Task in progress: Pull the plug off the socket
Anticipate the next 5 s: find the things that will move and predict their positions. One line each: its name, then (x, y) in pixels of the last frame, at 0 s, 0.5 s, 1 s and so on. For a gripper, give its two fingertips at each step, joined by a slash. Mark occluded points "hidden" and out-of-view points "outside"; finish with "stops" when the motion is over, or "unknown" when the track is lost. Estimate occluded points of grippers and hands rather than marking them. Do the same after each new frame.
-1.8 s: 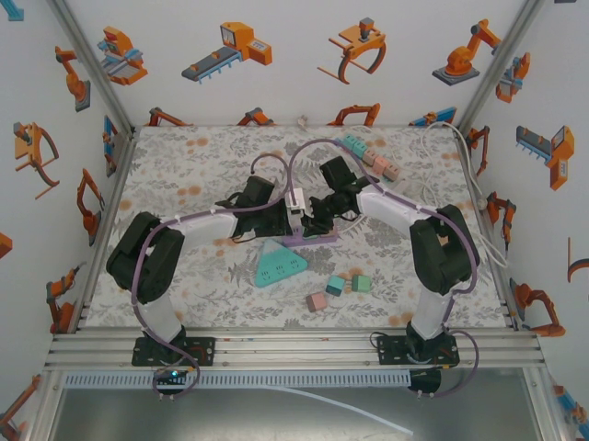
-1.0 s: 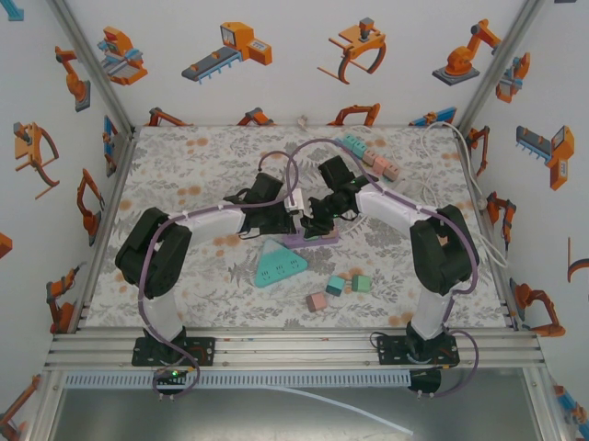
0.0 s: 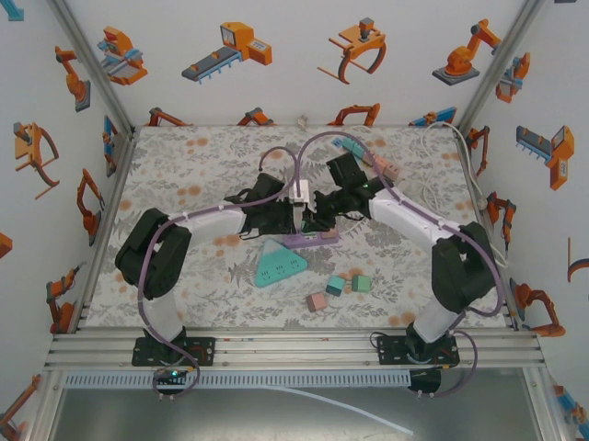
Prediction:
green cube plug: (309, 227) (311, 236) (303, 263) (297, 283) stops
robot's left gripper: (281, 218)/(296, 218) (282, 200)/(299, 201) (259, 212)/(284, 233) (254, 251)/(268, 285) (253, 250)/(266, 285) (248, 244)/(264, 278) (245, 212)/(274, 229) (263, 199)/(289, 204) (279, 219)/(295, 219) (284, 221)/(296, 222) (284, 220)/(296, 222)
robot's right gripper: (294, 224)/(294, 215) (307, 209)/(313, 205) (305, 246)/(312, 246) (295, 259)/(302, 259) (292, 261)/(305, 261) (293, 248)/(308, 240) (302, 225)/(311, 202) (315, 236)/(315, 215) (316, 238)/(315, 227) stops

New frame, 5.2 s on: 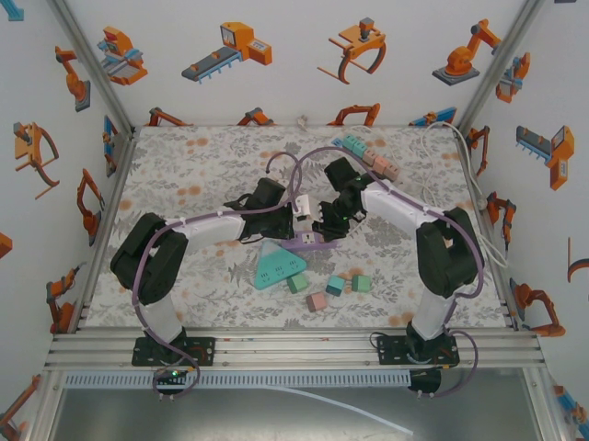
dusty pink cube plug: (327, 231) (326, 228) (327, 233) (333, 261) (340, 289) (343, 300) stops
robot's left gripper: (285, 221)/(296, 222) (286, 220)/(296, 222) (282, 217)/(294, 219) (276, 202)/(288, 208) (268, 251)/(276, 269) (273, 269)/(279, 291) (272, 266)/(278, 290) (270, 265)/(276, 289) (267, 248)/(280, 282) (256, 242)/(273, 275) (256, 242)/(274, 273)
robot's right gripper: (314, 237)/(313, 228) (311, 232)/(311, 223) (316, 230)/(319, 220) (339, 252)/(346, 249) (344, 281)/(350, 283) (341, 281)/(350, 284) (342, 278)/(355, 283) (344, 255)/(364, 257) (343, 175)/(372, 164) (355, 150)/(380, 138) (354, 160)/(372, 149)

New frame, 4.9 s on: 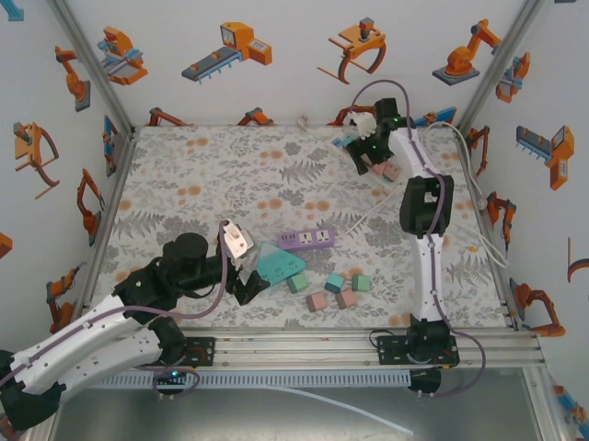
long white power strip: (369, 164) (369, 164) (360, 167) (306, 195) (281, 215) stops
dusty pink cube plug: (391, 172) (391, 172) (384, 173) (335, 190) (310, 204) (308, 207) stops
salmon pink cube plug: (380, 164) (380, 164) (372, 167) (321, 189) (296, 207) (294, 210) stops
dusty pink cube plug: (370, 157) (370, 157) (362, 160) (307, 187) (281, 209) stops
robot's left gripper: (256, 241)/(274, 274) (255, 242)/(274, 273) (255, 242)/(275, 273) (251, 243)/(272, 272) (237, 239)/(263, 264) (198, 225)/(233, 232) (190, 220)/(216, 210) (210, 217)/(223, 211) (219, 216)/(228, 211) (222, 212)/(231, 208) (224, 210)/(234, 208)
robot's right gripper: (355, 161)/(374, 149) (358, 162)/(380, 147) (351, 166)/(365, 154) (289, 203)/(293, 186) (274, 226)/(271, 205) (280, 205)/(277, 181) (305, 202)/(306, 182) (299, 207)/(298, 197) stops

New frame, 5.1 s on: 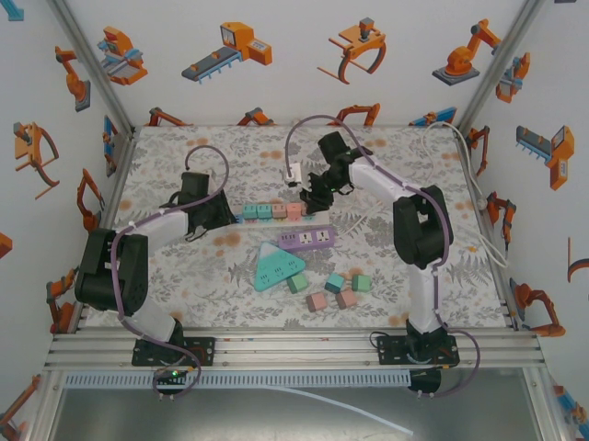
dusty pink cube plug: (309, 209) (309, 209) (308, 209) (307, 198) (314, 206) (324, 235) (319, 257) stops
robot's left gripper: (225, 210)/(234, 208) (224, 210)/(234, 207) (223, 210)/(233, 208) (221, 214)/(231, 212) (219, 208)/(235, 205) (258, 230)/(273, 245) (259, 244)/(277, 268) (258, 242)/(277, 266) (253, 240)/(274, 263) (234, 233)/(261, 248) (193, 219)/(224, 217)
robot's right gripper: (297, 208)/(297, 199) (297, 208)/(297, 199) (296, 207)/(296, 199) (294, 201)/(295, 193) (304, 187)/(309, 180) (323, 216)/(330, 216) (319, 242)/(325, 244) (313, 243)/(324, 247) (317, 241)/(333, 246) (315, 217)/(335, 207) (289, 213)/(294, 190)

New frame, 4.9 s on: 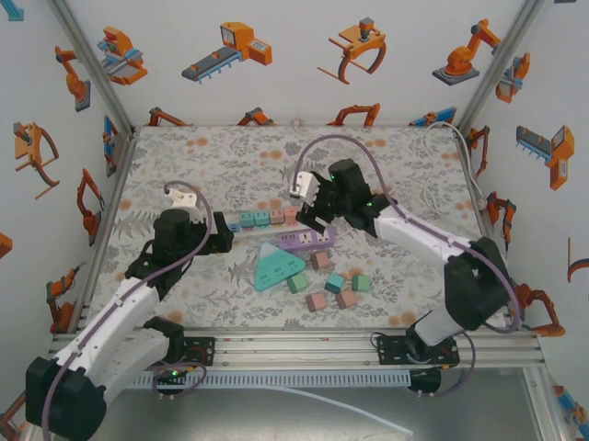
salmon pink cube plug: (292, 215) (292, 216) (292, 217) (292, 217) (293, 216) (294, 214) (294, 212) (294, 212) (295, 209) (300, 203) (331, 228)
robot's left gripper: (198, 220)/(229, 220) (190, 216)/(220, 211) (211, 216)/(227, 212) (222, 216)/(232, 214) (224, 215)/(234, 213) (225, 214)/(235, 212) (227, 212)/(237, 211) (228, 211)/(238, 211) (228, 211)/(238, 211) (226, 217)/(239, 216) (221, 210)/(238, 210)
robot's right gripper: (293, 213)/(302, 190) (280, 217)/(280, 200) (282, 219)/(281, 210) (282, 218)/(281, 209) (282, 217)/(282, 208) (282, 214)/(282, 205) (282, 212)/(283, 204) (283, 213)/(283, 205) (283, 209)/(284, 201) (285, 197)/(288, 188) (343, 190)/(351, 189)

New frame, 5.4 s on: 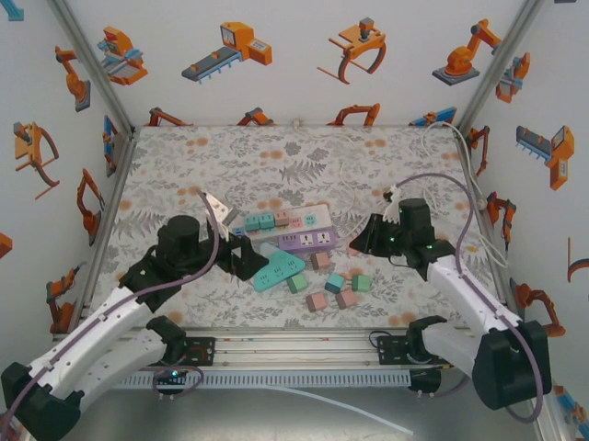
salmon pink cube plug: (355, 248) (338, 256) stops
robot's left gripper: (246, 229)/(267, 246) (252, 240)/(273, 262) (250, 238)/(272, 260) (246, 236)/(271, 256) (213, 224)/(244, 230) (197, 216)/(226, 209) (206, 211)/(235, 204) (220, 218)/(236, 213) (225, 222)/(237, 219) stops
robot's right gripper: (356, 229)/(363, 231) (339, 239)/(345, 242) (330, 236)/(341, 240) (341, 238)/(357, 241) (337, 210)/(355, 202) (280, 206)/(289, 181) (272, 220)/(272, 196) (268, 222)/(267, 210) stops

